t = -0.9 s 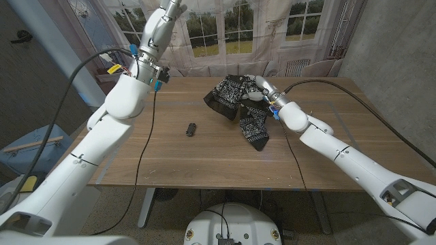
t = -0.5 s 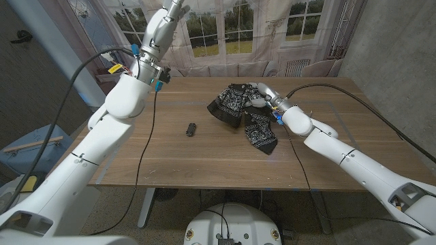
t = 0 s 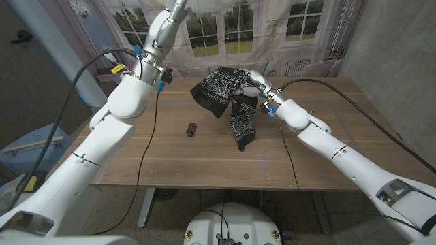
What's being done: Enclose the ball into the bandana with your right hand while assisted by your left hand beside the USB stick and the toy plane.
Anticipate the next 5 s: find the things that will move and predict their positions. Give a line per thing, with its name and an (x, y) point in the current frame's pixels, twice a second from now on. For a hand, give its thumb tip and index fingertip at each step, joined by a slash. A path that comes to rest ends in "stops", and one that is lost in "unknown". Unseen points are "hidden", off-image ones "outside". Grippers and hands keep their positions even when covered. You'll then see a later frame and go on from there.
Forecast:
black paisley bandana: (228, 101) (215, 91) (222, 98) (236, 111) (241, 120) (240, 127) (238, 129) (237, 127) (238, 128) (237, 129) (234, 133)
left robot hand: (185, 0)/(190, 8) (190, 0)/(185, 1) (194, 0)/(187, 0) (197, 0)/(191, 0) (200, 0)/(195, 0) (202, 0)/(199, 0) (204, 0)/(202, 0) (205, 0)/(203, 0) stops
right robot hand: (235, 92)/(236, 73) (225, 82)/(227, 66) (231, 88)/(234, 76) (243, 99)/(248, 88) (248, 109)/(249, 96) (245, 119)/(240, 101) (243, 123)/(233, 104) (241, 123)/(230, 103) (240, 122)/(231, 103) (238, 120)/(233, 103) (234, 114)/(230, 103)

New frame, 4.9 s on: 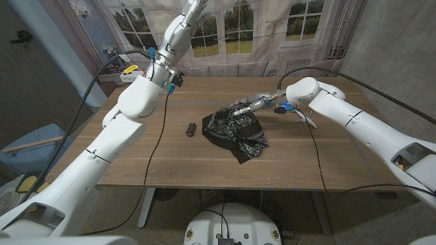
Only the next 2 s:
left robot hand: (206, 0)/(206, 0) (206, 0)/(206, 0) (196, 2)/(201, 3) (187, 5)/(189, 14) (178, 21)/(182, 31)
right robot hand: (234, 114)/(231, 105) (236, 108)/(228, 91) (237, 91)/(237, 71) (240, 80)/(245, 60) (246, 73)/(253, 52)

